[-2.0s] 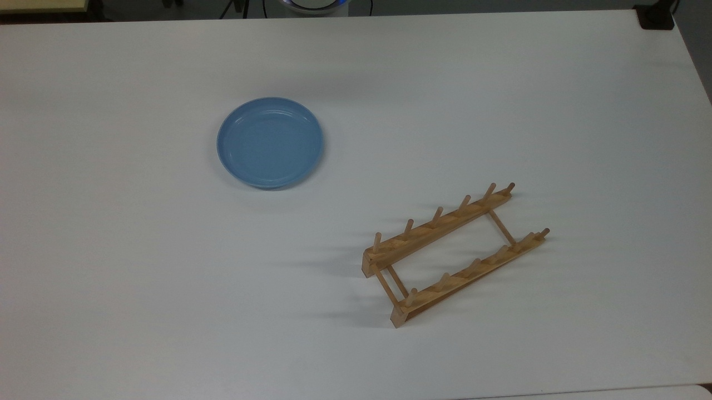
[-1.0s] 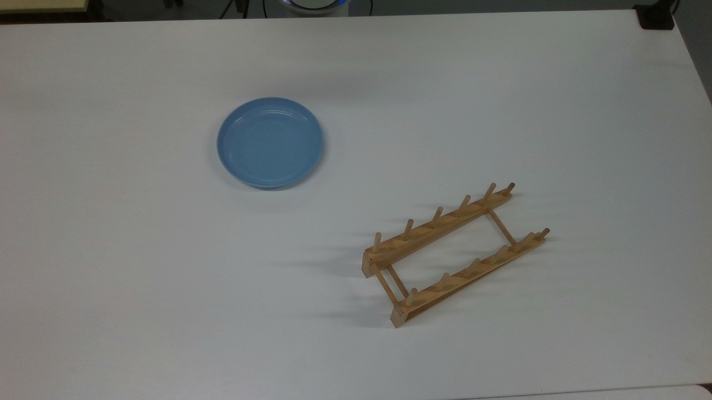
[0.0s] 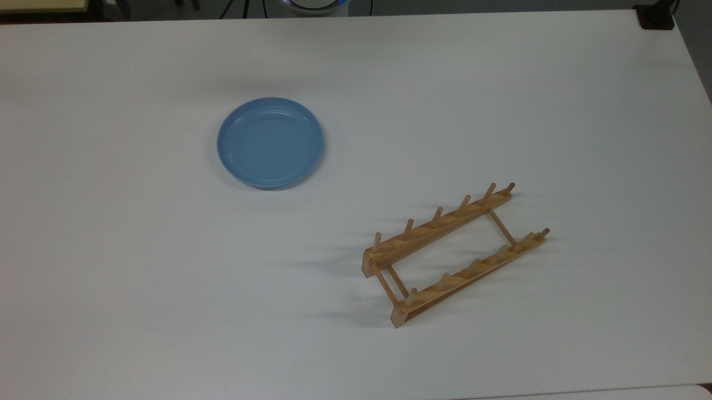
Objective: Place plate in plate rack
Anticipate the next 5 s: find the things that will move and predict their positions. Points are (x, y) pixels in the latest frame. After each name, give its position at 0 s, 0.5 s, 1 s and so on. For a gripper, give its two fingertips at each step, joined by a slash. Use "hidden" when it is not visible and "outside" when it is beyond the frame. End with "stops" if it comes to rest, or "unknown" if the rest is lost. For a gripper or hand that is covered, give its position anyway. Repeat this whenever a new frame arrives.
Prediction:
blue plate: (270, 143) (270, 143) (270, 143) (270, 143) (266, 144) (260, 151) (247, 155) (262, 147) (322, 160) (394, 190) (447, 211)
gripper: (129, 17)/(192, 10) (147, 53)/(196, 53) (179, 88)/(217, 95) (190, 121)/(223, 132) (208, 130)/(222, 135) (213, 134)/(216, 135) (193, 136)/(196, 137) (193, 119)/(195, 119) (251, 137)/(254, 138) (320, 155)/(323, 155) (380, 172)/(383, 173)

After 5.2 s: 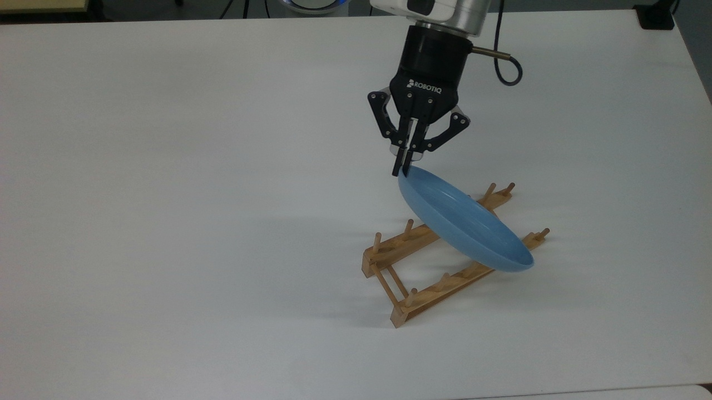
blue plate: (466, 219) (470, 218) (464, 218) (472, 216) (481, 212) (476, 208) (476, 212) (479, 217) (475, 224) stops
wooden plate rack: (451, 254) (451, 254) (451, 254) (452, 255) (455, 257) (455, 258) (458, 262) (462, 267) (461, 276) (462, 276) (467, 275)
gripper: (398, 176)/(401, 177) (412, 170)/(415, 172) (412, 168)/(415, 170) (421, 170)/(424, 172) (424, 170)/(429, 173) (413, 165)/(439, 179) (409, 166)/(442, 183) (424, 177)/(428, 179) (425, 177)/(427, 179) (427, 177)/(430, 179) (435, 176)/(437, 177)

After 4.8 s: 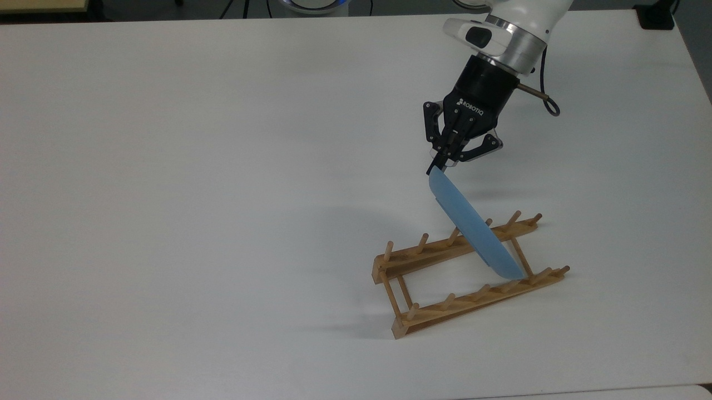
blue plate: (475, 223) (478, 221) (484, 221) (486, 220) (488, 217) (489, 218) (491, 219) (499, 225) (502, 232) (499, 232) (495, 230)
wooden plate rack: (466, 276) (469, 273) (474, 273) (476, 270) (481, 268) (484, 267) (484, 267) (482, 269) (482, 268) (480, 267) (476, 267)
gripper: (433, 176)/(435, 178) (440, 173)/(442, 175) (448, 172)/(450, 173) (452, 170)/(454, 172) (457, 168)/(459, 169) (461, 169)/(462, 171) (464, 174)/(466, 175) (461, 178)/(469, 189) (458, 163)/(481, 196) (460, 147)/(487, 182) (423, 108)/(451, 143)

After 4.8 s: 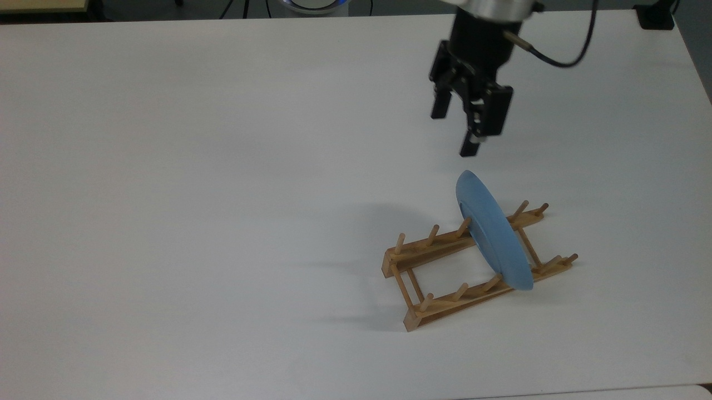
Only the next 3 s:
gripper: (440, 122)/(467, 157) (406, 98)/(434, 135) (356, 75)/(388, 113) (258, 5)/(305, 37) outside/(259, 13) outside/(242, 4) outside/(243, 2)

